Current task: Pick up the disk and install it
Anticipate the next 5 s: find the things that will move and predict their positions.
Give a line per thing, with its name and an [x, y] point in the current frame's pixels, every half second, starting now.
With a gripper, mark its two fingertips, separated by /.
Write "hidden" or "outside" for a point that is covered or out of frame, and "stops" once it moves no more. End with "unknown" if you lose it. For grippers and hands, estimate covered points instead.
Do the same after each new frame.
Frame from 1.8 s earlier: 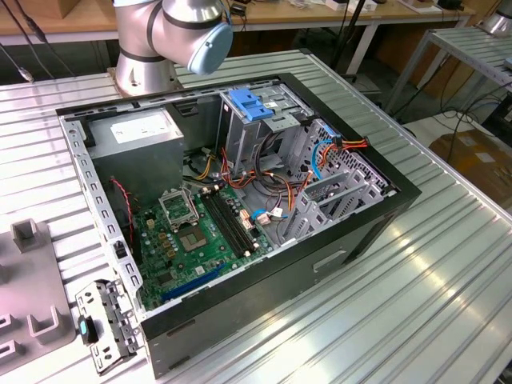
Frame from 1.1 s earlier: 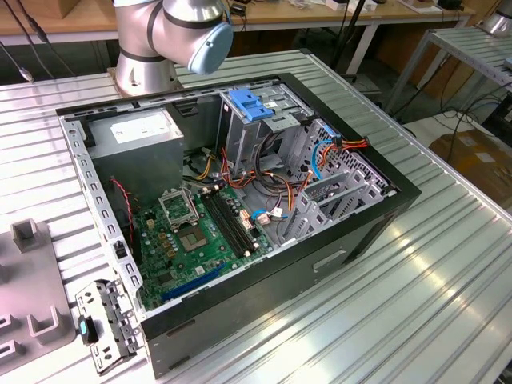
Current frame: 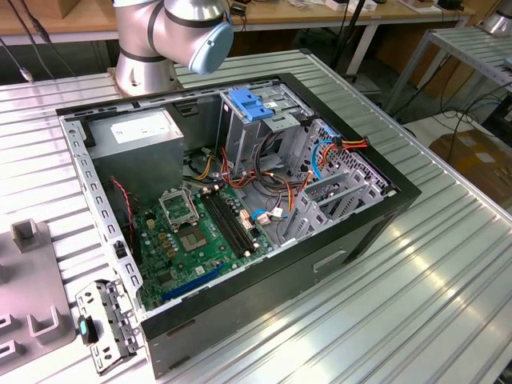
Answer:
hard disk in blue caddy: hidden hidden hidden hidden hidden hidden [1, 124] [2, 121] [3, 115] [4, 110] [6, 105]

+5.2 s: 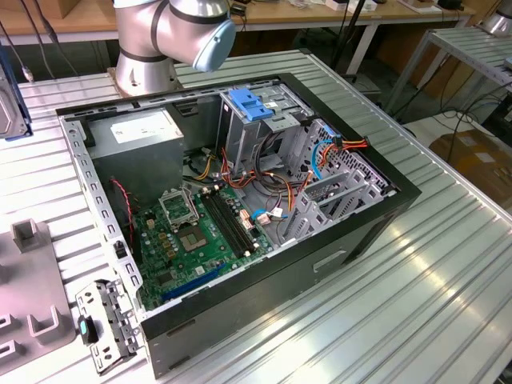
hard disk in blue caddy: [6, 102] [8, 99] [10, 95] [12, 91] [14, 88] [17, 86] [21, 82] [26, 80] [30, 79] [36, 78] [43, 77]

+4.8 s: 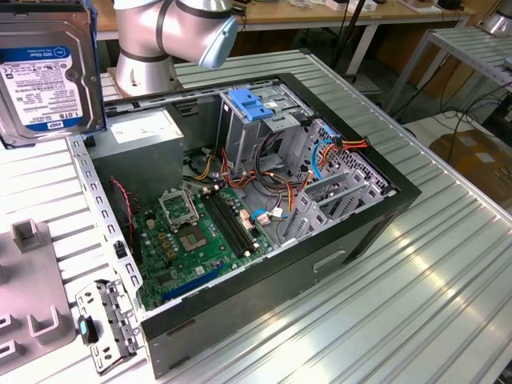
hard disk in blue caddy: [40, 78] [48, 77] [57, 76] [66, 75] [76, 73] [86, 72] [96, 71] [107, 71] [114, 73] [123, 75] [138, 74]
gripper: outside outside [3, 45]/[8, 63] [18, 44]/[23, 61] [30, 43]/[36, 60] [43, 42]/[49, 59] [54, 41]/[61, 57] [68, 41]/[74, 57] [73, 44]/[80, 61] [80, 47]/[87, 64] [95, 46]/[103, 62]

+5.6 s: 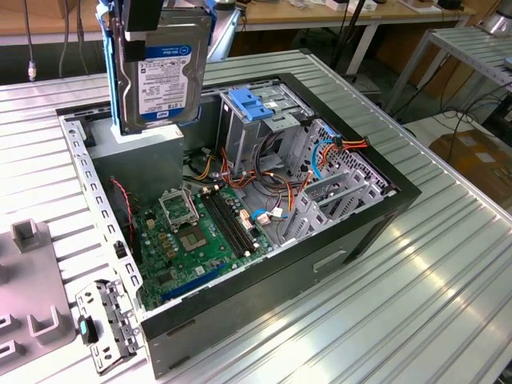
hard disk in blue caddy: [160, 72] [166, 72] [174, 75] [185, 75] [198, 74] [199, 74] [200, 74] [200, 75] stops
gripper: [122, 44]/[131, 59] [131, 44]/[139, 60] [140, 49]/[149, 64] [157, 48]/[166, 63] [167, 48]/[177, 62] [168, 48]/[177, 62] [168, 48]/[178, 63] stops

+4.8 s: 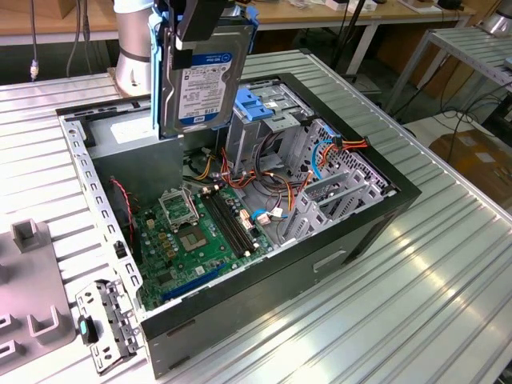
hard disk in blue caddy: [202, 77] [204, 79] [206, 81] [209, 84] [211, 88] [214, 91] [217, 93] [223, 93] [231, 93] [236, 93] [238, 94]
gripper: [170, 51]/[180, 66] [171, 51]/[181, 66] [173, 52]/[183, 67] [178, 58]/[188, 73] [181, 62]/[192, 78] [184, 65]/[195, 82] [186, 67]/[197, 84] [192, 68]/[203, 84] [202, 68]/[213, 84] [208, 68]/[219, 83] [212, 70]/[223, 86]

